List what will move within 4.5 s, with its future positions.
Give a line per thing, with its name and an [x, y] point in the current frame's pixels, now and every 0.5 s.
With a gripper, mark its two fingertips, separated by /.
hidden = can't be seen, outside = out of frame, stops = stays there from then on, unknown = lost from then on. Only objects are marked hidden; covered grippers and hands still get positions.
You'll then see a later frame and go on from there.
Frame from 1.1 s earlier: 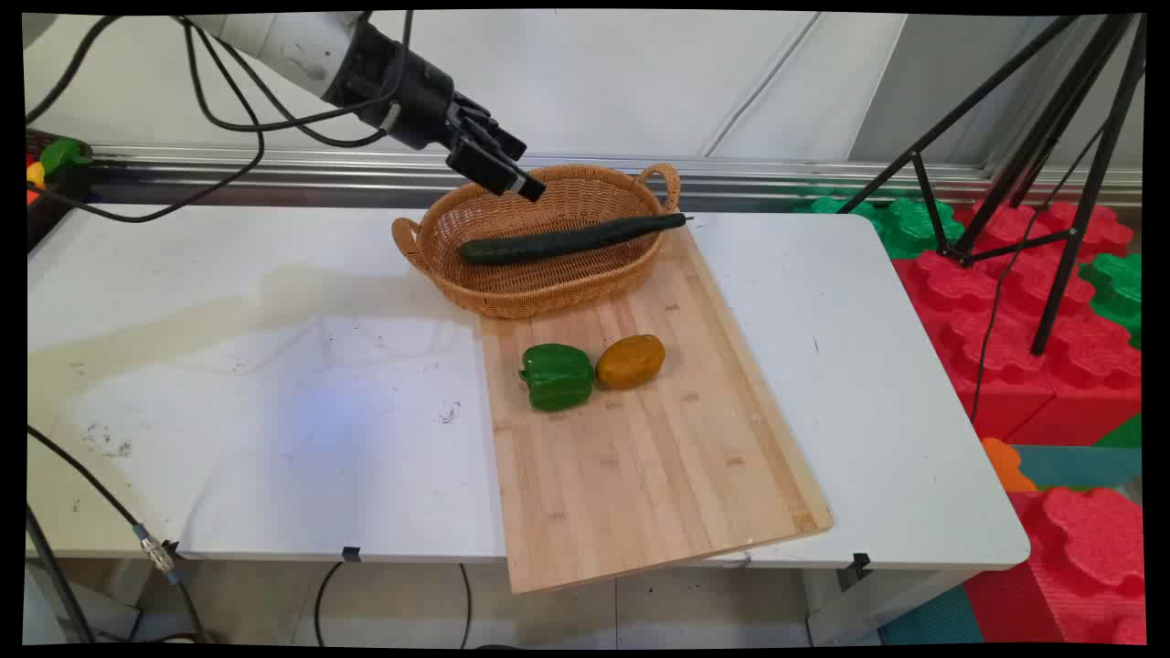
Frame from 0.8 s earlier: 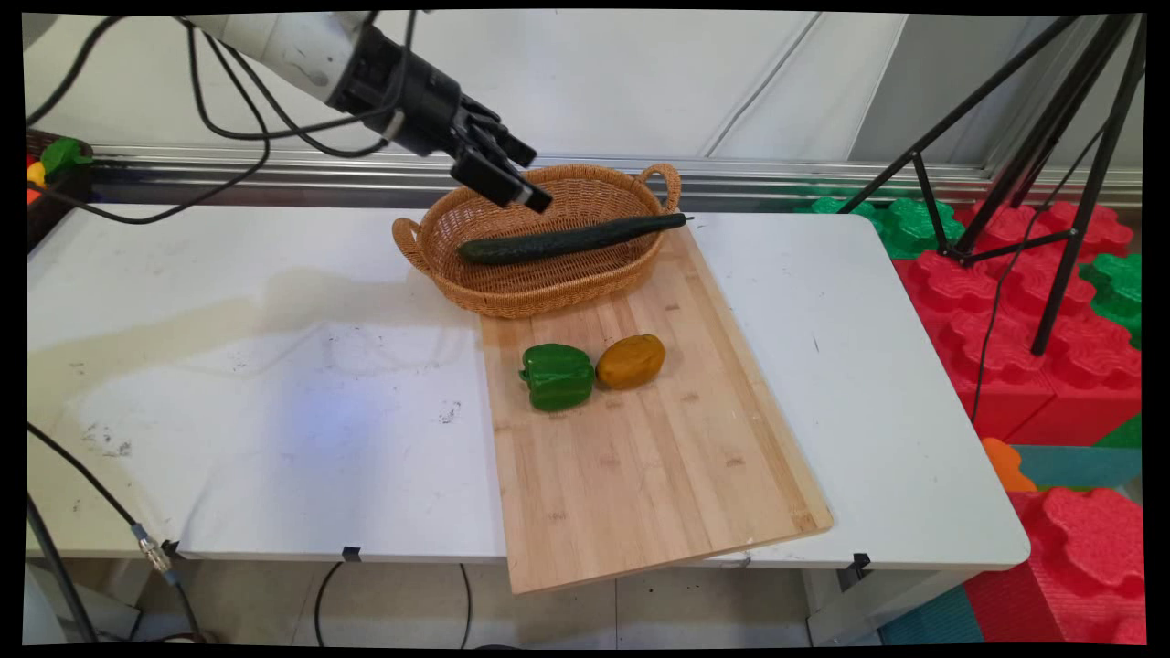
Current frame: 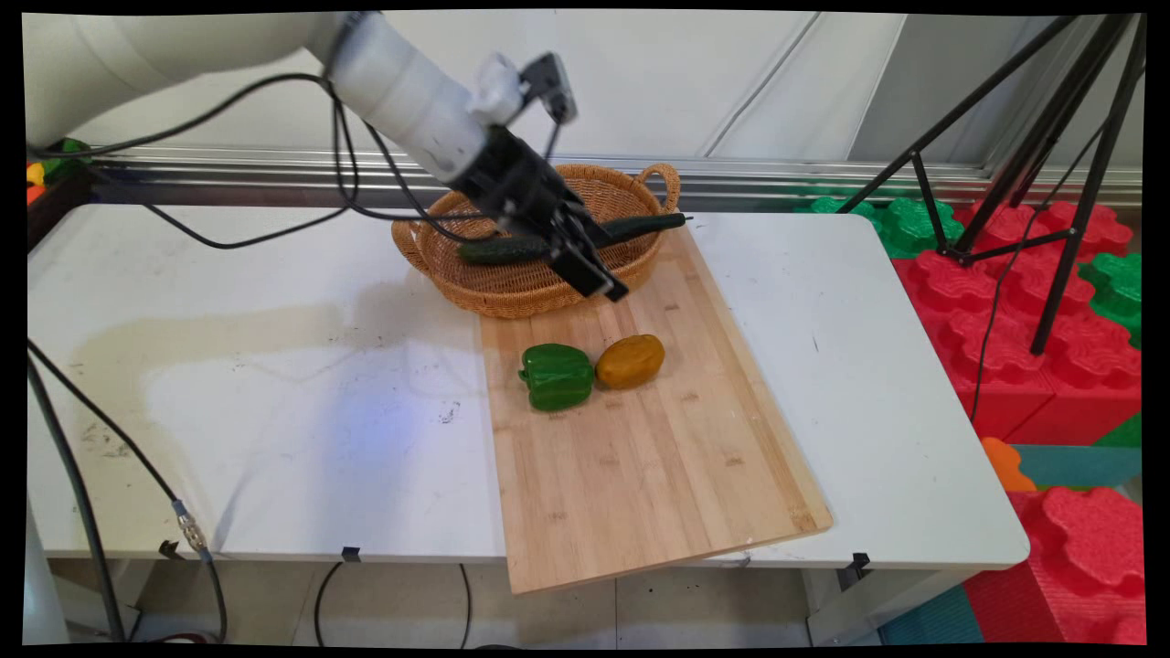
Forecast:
yellow-brown potato: [631, 362] [631, 362] [631, 362] [631, 362] [629, 361] [622, 347] [612, 313] [602, 278] [557, 252] [525, 234]
black two-finger gripper: [620, 294]/[603, 239] [648, 343]/[633, 289] [654, 367]/[642, 314] [654, 383]/[643, 332] [654, 383]/[645, 341] [650, 366]/[643, 333] [642, 331]/[635, 297] [635, 295]/[628, 260] [585, 267]/[580, 232] [550, 249]/[547, 214]

